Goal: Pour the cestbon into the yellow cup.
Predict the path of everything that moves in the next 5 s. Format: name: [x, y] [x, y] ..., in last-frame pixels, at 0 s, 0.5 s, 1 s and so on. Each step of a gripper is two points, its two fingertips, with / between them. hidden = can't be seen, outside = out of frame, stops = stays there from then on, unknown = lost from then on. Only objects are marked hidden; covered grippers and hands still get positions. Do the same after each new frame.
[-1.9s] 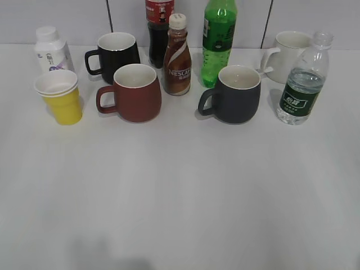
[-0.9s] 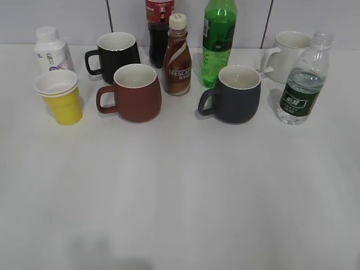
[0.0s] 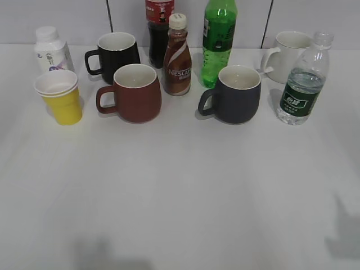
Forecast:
yellow paper cup: [60, 97] [60, 97] [60, 97] [60, 97] [60, 96] [63, 91] [64, 88] [65, 88] [67, 88] [52, 79] [56, 93]
robot's left gripper: outside outside outside [30, 140]/[46, 142] [38, 112]/[64, 119] [52, 90]/[78, 99] [60, 95]/[84, 103] [63, 92]/[87, 101] [69, 92]/[85, 98] [55, 84]/[72, 90] [60, 95]/[77, 103]
robot's right gripper: outside outside outside [354, 67]/outside [332, 80]/[357, 79] [330, 80]/[355, 79] [330, 78]/[354, 77] [329, 78]/[354, 77] [327, 79]/[351, 77] [298, 105]/[328, 98] [287, 110]/[320, 104]

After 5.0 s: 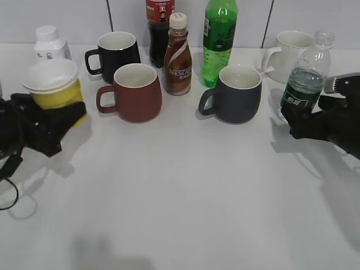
yellow paper cup: [56, 94] [92, 112] [131, 118] [170, 120] [197, 119] [199, 118] [209, 120] [226, 118] [223, 125] stops
clear Cestbon water bottle with green label: [304, 82] [306, 81] [303, 77] [299, 72] [289, 59] [277, 33] [269, 40] [265, 60] [264, 71] stops
robot's left gripper: [63, 97]/[79, 106] [98, 115]/[111, 129] [150, 127]/[162, 144] [188, 133]/[200, 152] [199, 122]/[212, 140] [197, 123]/[209, 140] [213, 124]/[226, 142] [223, 122]/[236, 141] [219, 129]/[232, 149] stops
robot's right gripper: [286, 109]/[319, 103] [279, 97]/[309, 92] [282, 97]/[305, 93] [286, 109]/[310, 98] [259, 82]/[278, 61] [252, 47]/[269, 21] [246, 62]/[258, 32] [250, 78]/[255, 49] [253, 81]/[255, 51] [254, 80]/[254, 52] [256, 75]/[256, 47]

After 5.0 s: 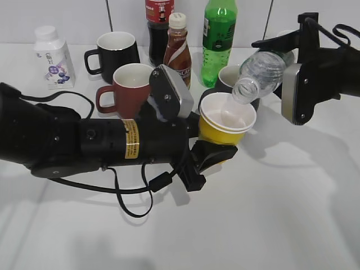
yellow paper cup: [224, 127] [225, 127] [225, 127] [225, 127] [225, 127] [225, 127] [225, 127] [225, 124] [208, 111] [167, 87] [125, 63]
clear Cestbon water bottle with green label: [265, 72] [266, 67] [267, 60] [266, 56] [264, 53] [264, 53] [264, 54] [264, 48] [270, 37] [285, 32] [300, 28]
robot's left gripper: [220, 131]/[232, 151] [220, 130]/[233, 150] [221, 130]/[233, 150] [221, 130]/[233, 150] [221, 130]/[233, 150] [221, 130]/[233, 150] [221, 130]/[233, 150] [221, 130]/[234, 149] [221, 123]/[234, 141] [204, 102]/[219, 117] [135, 67]/[152, 78]
robot's right gripper: [256, 75]/[256, 47] [257, 68]/[257, 40] [258, 59]/[259, 30] [256, 53]/[258, 24] [257, 49]/[260, 20] [258, 50]/[260, 21] [258, 49]/[260, 21] [257, 50]/[261, 20] [253, 57]/[265, 28] [264, 28]/[286, 6] [272, 30]/[296, 19]

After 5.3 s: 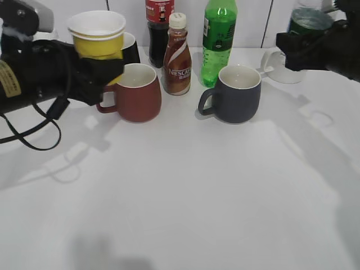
yellow paper cup: [98, 47] [90, 52] [82, 56] [67, 55] [48, 51] [57, 61] [63, 72] [67, 82] [69, 91] stops
clear Cestbon water bottle with green label: [309, 25] [315, 36] [320, 46] [322, 51] [322, 51] [322, 51] [322, 50] [322, 50] [321, 51] [315, 60] [312, 68]
robot's left gripper: [100, 55]/[118, 65] [86, 61]/[104, 70] [81, 67]/[99, 74] [71, 64]/[90, 71] [49, 60]/[68, 64] [60, 68]/[79, 73] [65, 76]/[83, 81] [69, 90]/[86, 95] [66, 92]/[89, 98] [60, 93]/[86, 99] [56, 92]/[82, 99]
robot's right gripper: [283, 40]/[308, 33] [291, 71]/[316, 66] [291, 71]/[316, 66] [291, 71]/[316, 66] [291, 71]/[316, 66] [291, 71]/[316, 66] [291, 70]/[316, 65] [291, 70]/[316, 65] [291, 70]/[316, 65] [292, 74]/[318, 69] [283, 90]/[307, 85]

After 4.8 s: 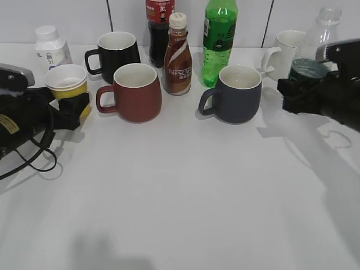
clear Cestbon water bottle with green label: [312, 65] [311, 73] [310, 80] stops
robot's left gripper: [59, 92]/[84, 98] [54, 92]/[81, 98] [54, 99]/[82, 106] [54, 103]/[82, 110] [52, 101]/[80, 108] [55, 108]/[83, 116] [46, 107]/[76, 115] [33, 116]/[65, 120] [7, 114]/[42, 113] outside outside
robot's right gripper: [282, 85]/[306, 80] [285, 95]/[308, 90] [285, 96]/[308, 92] [285, 96]/[308, 92] [283, 95]/[313, 89] [286, 107]/[317, 103] [289, 121]/[320, 117] [295, 126]/[326, 124] [295, 140]/[326, 137] [325, 146]/outside outside

